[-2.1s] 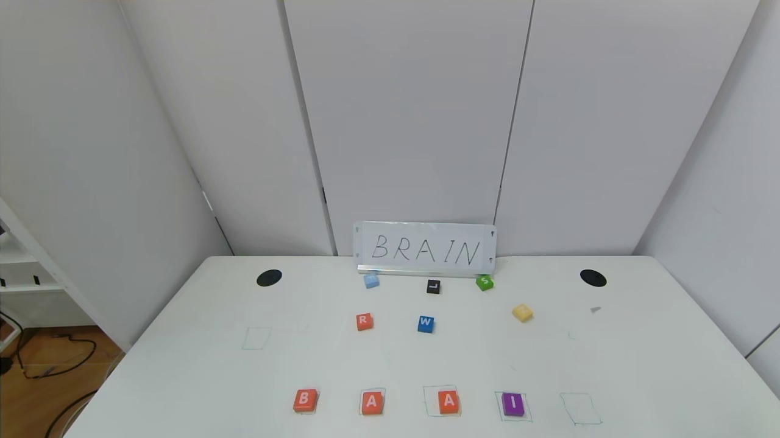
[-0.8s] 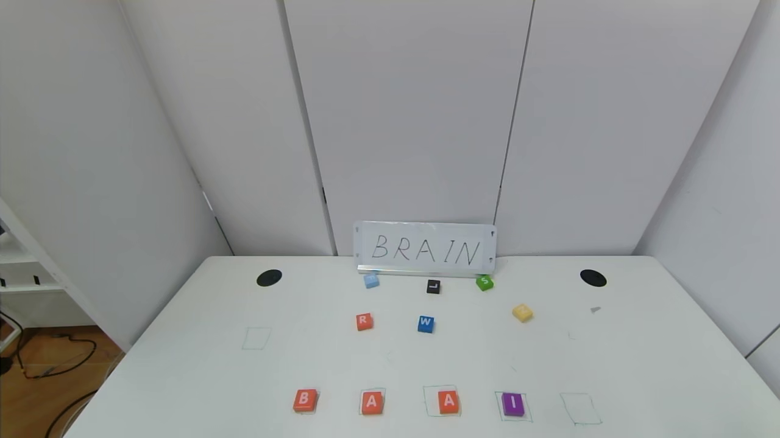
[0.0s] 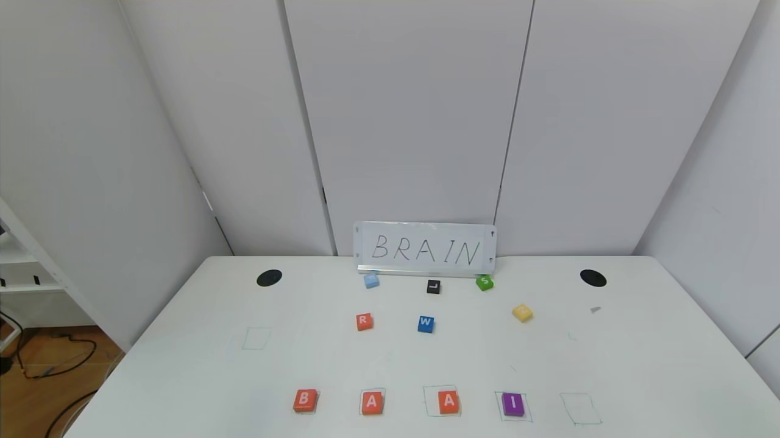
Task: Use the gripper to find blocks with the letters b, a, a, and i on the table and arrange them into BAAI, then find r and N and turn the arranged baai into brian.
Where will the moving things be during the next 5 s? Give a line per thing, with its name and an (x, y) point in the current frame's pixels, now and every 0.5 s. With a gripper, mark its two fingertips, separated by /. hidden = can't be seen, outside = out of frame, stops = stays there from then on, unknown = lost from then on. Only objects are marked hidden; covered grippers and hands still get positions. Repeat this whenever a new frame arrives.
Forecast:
robot's left gripper: outside outside/(55, 393) (60, 331)/(152, 333) (137, 321)/(213, 315) (150, 348)/(227, 337) (178, 353)/(263, 332) (240, 366)/(320, 350) (284, 370)/(357, 364) (321, 379)/(386, 374) (331, 400)/(393, 397) (331, 412)/(393, 408)
robot's right gripper: outside outside (723, 300)/outside (659, 298)/(729, 298) (658, 289)/(728, 288) (670, 283)/(742, 281) (672, 290)/(745, 287) stops

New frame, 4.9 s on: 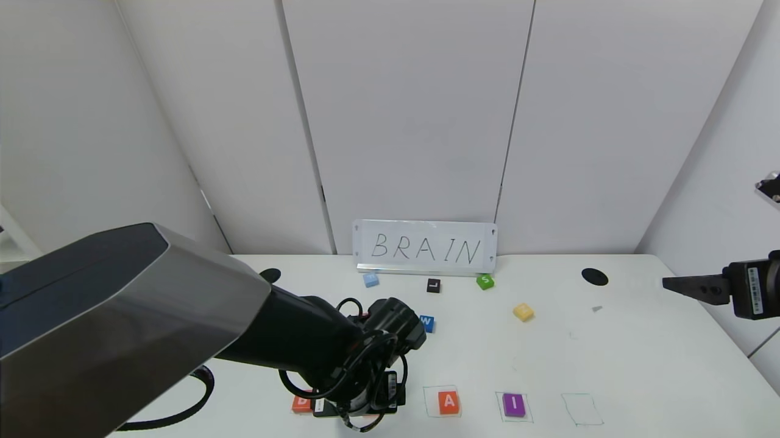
robot's left gripper: (331, 408)/(393, 405) (336, 419)/(398, 414) (346, 411)/(401, 406) (364, 409)/(380, 408) (364, 407)/(380, 406) (345, 387)/(361, 386) (292, 366)/(309, 366) (256, 350)/(272, 350) (242, 344)/(257, 345) stops
robot's right gripper: (676, 288)/(749, 283) (675, 290)/(748, 284) (673, 291)/(746, 286) (671, 293)/(743, 287) (671, 294)/(743, 287) (671, 296)/(742, 289) (672, 297)/(744, 289) (675, 296)/(748, 288) (672, 298)/(744, 290) (671, 299)/(743, 291) (668, 305)/(738, 295)

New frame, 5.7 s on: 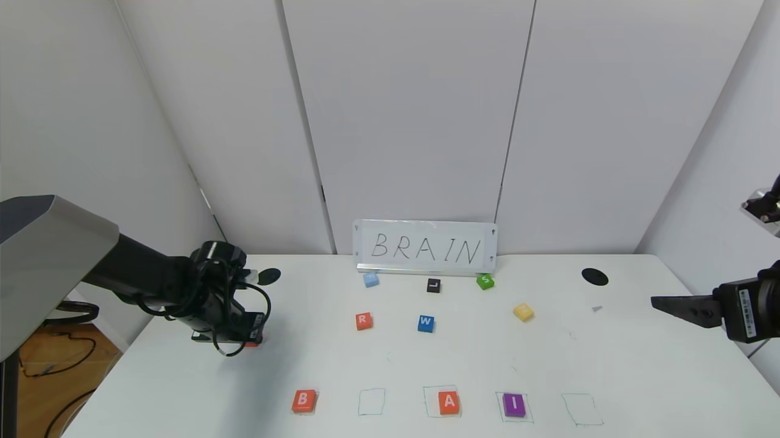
robot's left gripper: (240, 344)/(254, 344) (234, 343)/(260, 343) (229, 330)/(271, 329) (254, 327)/(308, 317) (304, 316)/(356, 301) (325, 312)/(374, 300) (334, 321)/(381, 309) (335, 323)/(382, 312) (335, 327)/(382, 317) (346, 327)/(372, 321) (354, 325)/(366, 322)

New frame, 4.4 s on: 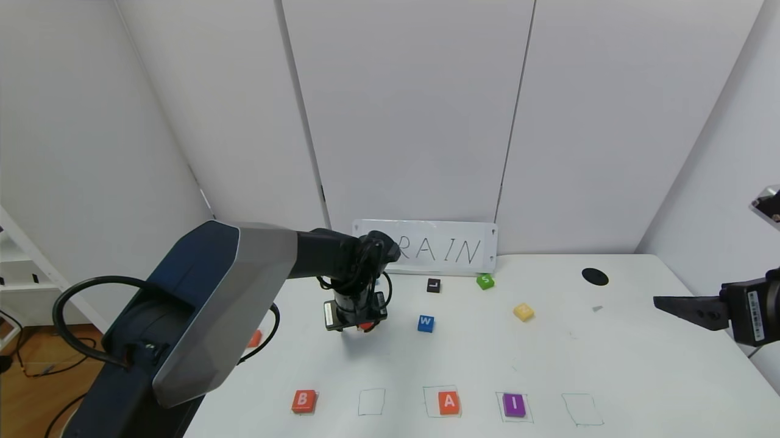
robot's left gripper: (343, 329)/(374, 322) (354, 325)/(366, 322) (353, 324)/(366, 321) (348, 328)/(362, 326) (359, 358)/(375, 357) (360, 389)/(375, 387) (354, 410)/(370, 408) (367, 404)/(383, 403) (366, 408)/(381, 407) (363, 410)/(378, 410) (359, 409)/(377, 408)
robot's right gripper: (667, 308)/(738, 296) (667, 309)/(738, 297) (667, 310)/(737, 298) (663, 314)/(732, 301) (661, 315)/(731, 302) (661, 315)/(730, 302) stops

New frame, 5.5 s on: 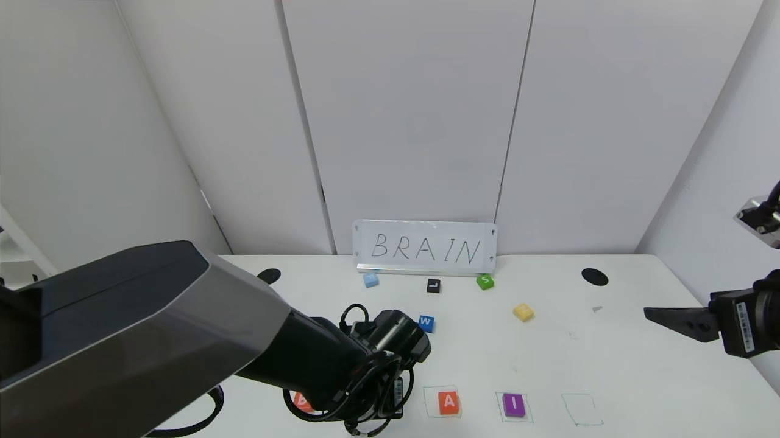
robot's left gripper: (348, 406)/(390, 404) (349, 366)/(405, 374) (320, 348)/(381, 375) (292, 322)/(354, 345) (283, 315)/(345, 337) (282, 314)/(344, 337) (282, 314)/(343, 337) (286, 319)/(347, 344) (293, 327)/(352, 355) stops
robot's right gripper: (658, 319)/(726, 305) (656, 320)/(724, 306) (639, 322)/(703, 306) (609, 318)/(662, 296) (565, 305)/(605, 282) (541, 298)/(577, 280) (521, 306)/(554, 289) (509, 315)/(541, 297) (505, 322)/(536, 304) (511, 320)/(531, 308) (517, 317)/(526, 312)

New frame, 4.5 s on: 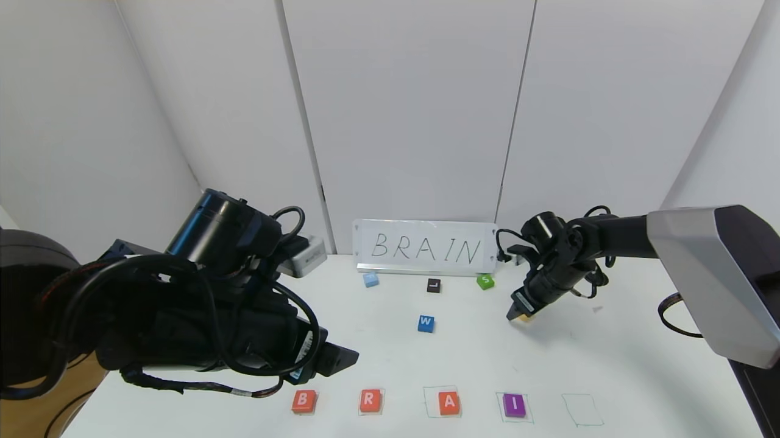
yellow letter block: (523, 313) (522, 314) (525, 314) (561, 316) (578, 332) (600, 358) (601, 380) (591, 395) (584, 406) stops
robot's left gripper: (294, 330)/(354, 358) (295, 330)/(354, 358) (295, 331)/(354, 359) (294, 332)/(353, 360) (295, 337)/(353, 372) (296, 343)/(353, 380) (296, 346)/(352, 386) (297, 349)/(353, 391) stops
robot's right gripper: (510, 320)/(531, 307) (517, 317)/(526, 312) (520, 317)/(529, 311) (557, 320)/(566, 314) (578, 341)/(582, 329) (614, 376)/(609, 359) (610, 394)/(604, 377) (596, 409)/(590, 391) (592, 425)/(585, 406) (590, 429)/(583, 410) (593, 434)/(583, 407)

